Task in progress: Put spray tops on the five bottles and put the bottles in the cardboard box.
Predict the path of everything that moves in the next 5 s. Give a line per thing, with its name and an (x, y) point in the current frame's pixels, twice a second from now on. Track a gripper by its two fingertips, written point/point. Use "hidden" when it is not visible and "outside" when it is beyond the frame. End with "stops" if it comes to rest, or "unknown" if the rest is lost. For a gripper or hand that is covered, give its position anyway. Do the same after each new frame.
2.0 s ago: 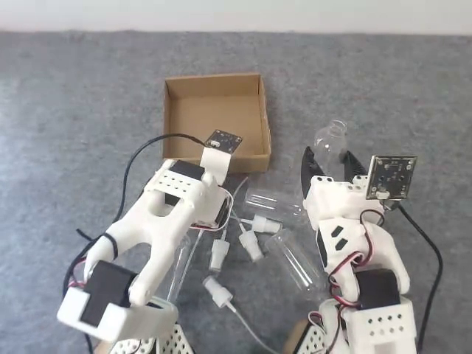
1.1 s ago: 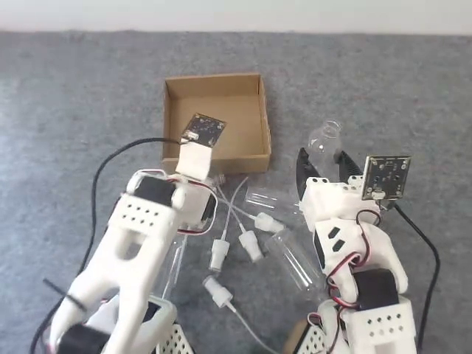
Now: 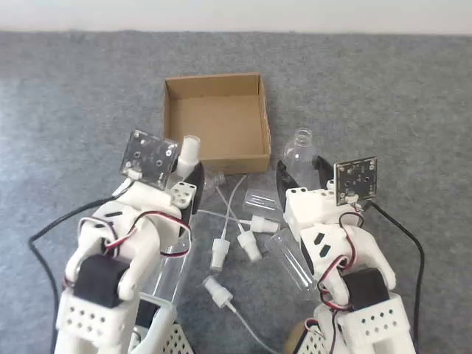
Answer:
clear plastic bottle: (301, 159) (290, 163) (273, 173) (249, 191) (237, 201) (234, 203) stops
white spray top with tube: (187, 162) (158, 142) (134, 130) (126, 132) (140, 141) (151, 144) (161, 147) (177, 153) (198, 168) (207, 179) (207, 180)
left gripper: (178, 159)/(201, 161) (146, 138)/(172, 136) (121, 125)/(148, 120) (110, 127)/(140, 120) (126, 138)/(156, 131) (137, 141)/(166, 135) (147, 143)/(177, 139) (164, 148)/(191, 146) (182, 156)/(213, 161) (174, 158)/(210, 165) (145, 152)/(170, 152)
right gripper: (280, 160)/(318, 156) (270, 164)/(306, 158) (252, 175)/(287, 164) (228, 195)/(259, 174) (218, 207)/(244, 182) (215, 209)/(241, 182) stops

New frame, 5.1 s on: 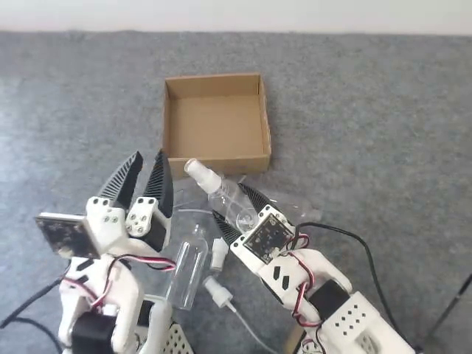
clear plastic bottle: (232, 204) (230, 201) (228, 199) (227, 200) (228, 199) (229, 198) (231, 195) stops
white spray top with tube: (207, 180) (206, 177) (207, 176) (210, 180) (217, 184) (224, 189) (226, 188) (233, 194) stops
left gripper: (139, 151)/(162, 149) (129, 141)/(151, 138) (139, 138)/(162, 136) (169, 142)/(191, 143) (178, 150)/(200, 153) (188, 157)/(209, 162) (192, 160)/(213, 165) (200, 164)/(221, 172) (153, 162)/(173, 163) (134, 170)/(154, 169) (140, 187)/(159, 186)
right gripper: (212, 209)/(238, 183) (210, 206)/(239, 179) (207, 205)/(238, 177) (205, 206)/(236, 178) (206, 206)/(238, 177) (208, 206)/(240, 177) (210, 206)/(240, 176) (214, 207)/(242, 176) stops

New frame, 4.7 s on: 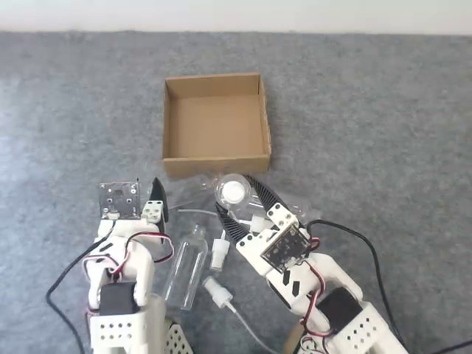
clear plastic bottle: (233, 192) (233, 192) (233, 192) (234, 192) (241, 197) (243, 196) (245, 195) (245, 191) (237, 176) (231, 155) (224, 138)
white spray top with tube: (234, 192) (234, 192) (234, 192) (234, 192) (240, 191) (242, 188) (244, 185) (241, 178) (228, 156) (221, 129) (214, 109)
left gripper: (137, 178)/(156, 177) (142, 195)/(161, 195) (146, 214)/(164, 215) (147, 221)/(165, 222) stops
right gripper: (215, 201)/(246, 175) (215, 201)/(246, 175) (215, 201)/(246, 175) (216, 201)/(246, 175) (223, 203)/(252, 177) (225, 202)/(255, 176) (227, 201)/(258, 175) (225, 197)/(258, 171) (218, 181)/(251, 159) (214, 162)/(248, 142) (208, 145)/(242, 127)

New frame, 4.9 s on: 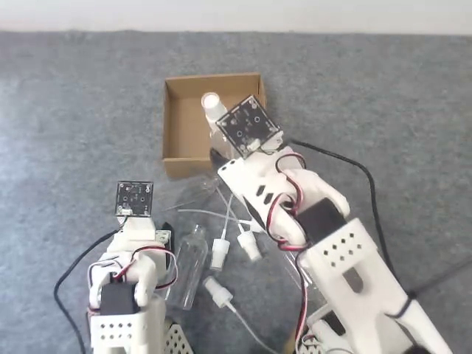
clear plastic bottle: (226, 141) (219, 130) (228, 114) (228, 108) (223, 104) (218, 104) (214, 105) (209, 107) (201, 95) (194, 94) (184, 93)
white spray top with tube: (215, 112) (209, 100) (222, 85) (225, 81) (221, 79) (216, 79) (211, 81) (206, 83) (198, 72) (191, 70) (180, 70)
right gripper: (211, 149)/(244, 131) (202, 135)/(236, 118) (210, 117)/(244, 103) (211, 110)/(244, 97) (206, 105)/(238, 94) (202, 105)/(233, 93) (198, 107)/(229, 95) (194, 110)/(224, 97) (186, 97)/(215, 86) (180, 97)/(209, 85) (169, 95)/(197, 82)

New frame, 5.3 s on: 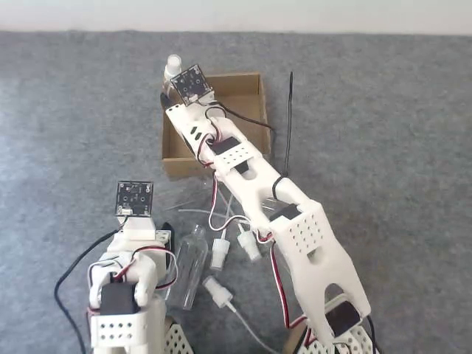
white spray top with tube: (173, 70) (174, 61) stops
right gripper: (162, 93)/(190, 80) (167, 99)/(193, 86) (171, 108)/(199, 92) (174, 110)/(205, 94) (185, 110)/(216, 94) (194, 109)/(225, 94) (197, 112)/(229, 97) (201, 115)/(232, 100) (202, 116)/(234, 100) (209, 116)/(241, 101) (218, 117)/(249, 102)

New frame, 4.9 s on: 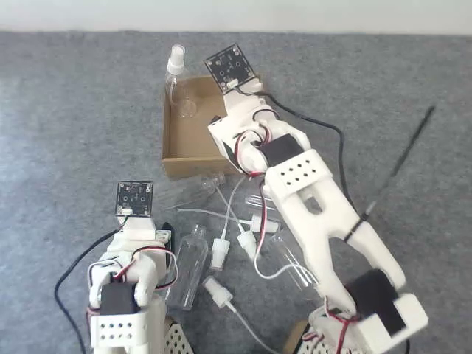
right gripper: (216, 116)/(248, 101) (224, 123)/(256, 108) (233, 134)/(264, 119) (244, 154)/(274, 139) (253, 174)/(280, 160) (255, 178)/(280, 164) (258, 178)/(276, 168) (259, 179)/(277, 169) (261, 181)/(279, 169) (262, 182)/(280, 171) (263, 183)/(281, 173)

